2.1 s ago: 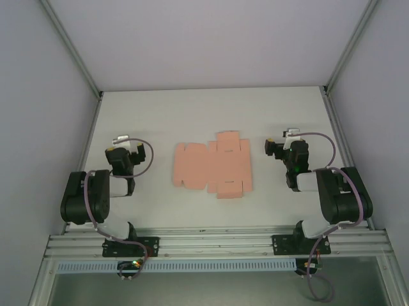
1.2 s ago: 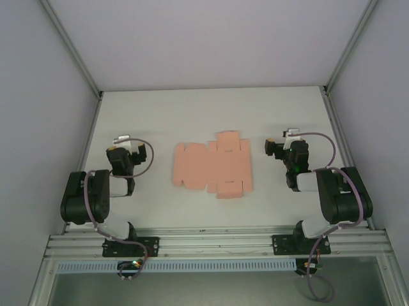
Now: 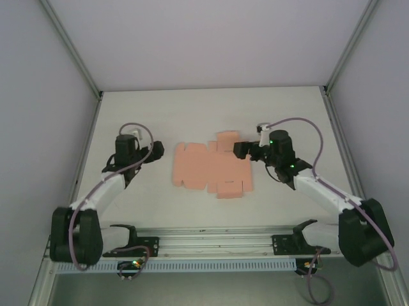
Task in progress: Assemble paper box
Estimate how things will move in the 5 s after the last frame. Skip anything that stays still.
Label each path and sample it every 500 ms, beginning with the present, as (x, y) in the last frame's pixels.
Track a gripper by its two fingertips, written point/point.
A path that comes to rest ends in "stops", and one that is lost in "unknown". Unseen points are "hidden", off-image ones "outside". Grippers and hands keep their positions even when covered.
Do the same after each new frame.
salmon paper box: (213, 165) (213, 164) (212, 159) (211, 144) (211, 131) (210, 130) (207, 141) (202, 165) (200, 174) (199, 174) (197, 167)
robot's left gripper: (140, 148)/(159, 142) (171, 158)/(187, 153) (191, 153)/(191, 153) (184, 134)/(185, 134) (182, 126)/(182, 126) (180, 126)/(180, 126) (156, 140)/(174, 135) (169, 138)/(186, 133) (192, 129)/(207, 124) (195, 129)/(203, 126) (198, 135)/(200, 134)
robot's right gripper: (235, 143)/(253, 141) (224, 159)/(241, 160) (223, 159)/(239, 160) (236, 146)/(253, 146) (239, 152)/(247, 151) (245, 143)/(248, 142) (241, 144)/(241, 144) (231, 153)/(231, 153) (227, 152)/(227, 152) (226, 156)/(226, 156) (226, 149)/(226, 149)

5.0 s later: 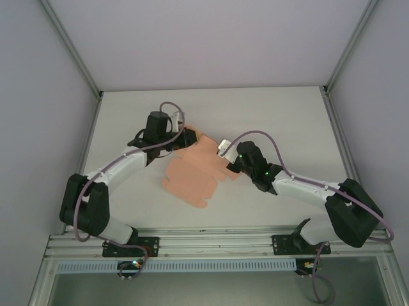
salmon paper box: (197, 167) (192, 166) (193, 164) (194, 163) (195, 161) (195, 167) (202, 166) (206, 165) (207, 168) (210, 168) (210, 168)
robot's left gripper: (198, 135)/(199, 134) (207, 137)/(210, 137) (181, 143)/(194, 141) (154, 150)/(172, 144) (162, 145)/(179, 142) (179, 149)/(193, 151) (170, 148)/(191, 150) (145, 145)/(165, 139) (163, 147)/(175, 145) (182, 157)/(192, 159) (187, 151)/(197, 156)
robot's right gripper: (226, 149)/(226, 149) (223, 150)/(223, 150) (228, 147)/(228, 147) (226, 148)/(226, 148) (225, 149)/(225, 149) (224, 151)/(224, 151) (229, 145)/(229, 145) (221, 145)/(221, 145) stops

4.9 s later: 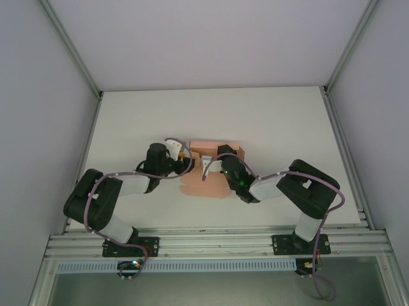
salmon paper box: (210, 167) (211, 170) (212, 170) (213, 169) (212, 171) (211, 170) (210, 169) (211, 169) (201, 166) stops
robot's left gripper: (186, 152)/(196, 157) (191, 149)/(198, 153) (196, 147)/(197, 147) (194, 148)/(196, 148) (189, 151)/(193, 152) (185, 149)/(194, 150) (182, 148)/(193, 150) (192, 147)/(192, 147) (184, 144)/(185, 144) stops
robot's right gripper: (219, 145)/(219, 145) (219, 150)/(219, 150) (221, 150)/(221, 150) (221, 150)/(221, 150) (220, 151)/(220, 151) (220, 151)/(220, 151) (220, 150)/(220, 150) (220, 152)/(221, 149) (228, 147)/(246, 128) (226, 144)/(245, 128) (215, 144)/(234, 130)

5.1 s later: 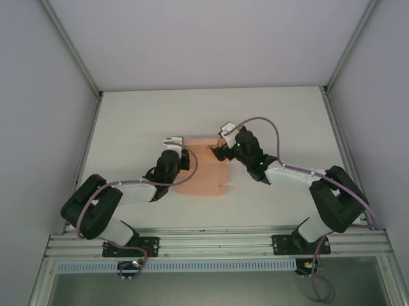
robot's left gripper: (185, 145)/(186, 145) (185, 144)/(185, 144) (182, 138)/(183, 138) (182, 137)/(183, 137) (182, 138)/(182, 138) (178, 140)/(178, 140) (179, 143)/(180, 144) (181, 143)/(182, 143) (183, 148)/(184, 148) (188, 150)/(189, 150) (192, 151)/(193, 151)
robot's right gripper: (213, 143)/(232, 129) (218, 146)/(240, 134) (239, 151)/(261, 144) (230, 149)/(252, 141) (212, 146)/(233, 137) (222, 156)/(243, 145) (239, 148)/(260, 141) (216, 158)/(226, 148) (210, 157)/(216, 153) (221, 150)/(222, 150) (226, 152)/(227, 152)

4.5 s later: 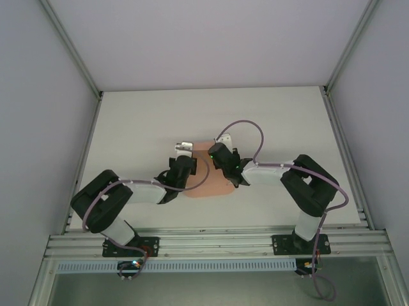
salmon paper box: (208, 169) (208, 169) (209, 170) (209, 170) (210, 170) (212, 169) (215, 169) stops
robot's left gripper: (188, 150)/(189, 150) (193, 151)/(193, 151) (192, 151)/(193, 151) (192, 151)/(193, 151) (193, 151)/(194, 151) (196, 151)/(197, 151) (199, 151)/(200, 151) (202, 152)/(203, 152) (202, 152)/(202, 152) stops
robot's right gripper: (221, 150)/(222, 150) (226, 152)/(227, 152) (217, 156)/(230, 155) (218, 157)/(235, 151) (222, 164)/(232, 159) (227, 148)/(227, 148) (231, 147)/(232, 147) (236, 151)/(237, 151) (235, 150)/(238, 151) (234, 149)/(238, 149) (221, 158)/(239, 151)

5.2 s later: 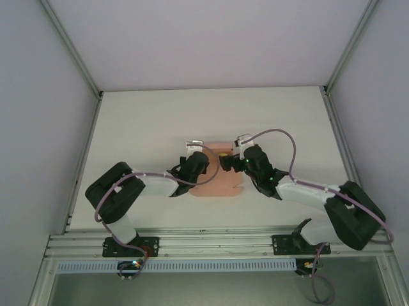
salmon paper box: (216, 170) (196, 160) (184, 173) (192, 173) (196, 173) (195, 171) (195, 170) (196, 170) (196, 165) (198, 161) (203, 163)
robot's left gripper: (198, 151)/(199, 151) (192, 130)/(193, 130) (199, 149)/(199, 150) (204, 161)/(204, 162) (206, 151)/(205, 162) (200, 114)/(211, 138) (131, 155)/(154, 148) (129, 168)/(150, 159) (132, 169)/(153, 160) (134, 167)/(154, 157) (138, 169)/(157, 159)
robot's right gripper: (222, 153)/(243, 146) (264, 147)/(287, 149) (264, 157)/(287, 159) (265, 156)/(288, 158) (264, 157)/(287, 158) (243, 156)/(263, 148) (200, 153)/(203, 139) (197, 158)/(199, 149) (198, 154)/(198, 154) (218, 168)/(219, 167) (215, 164)/(223, 161)

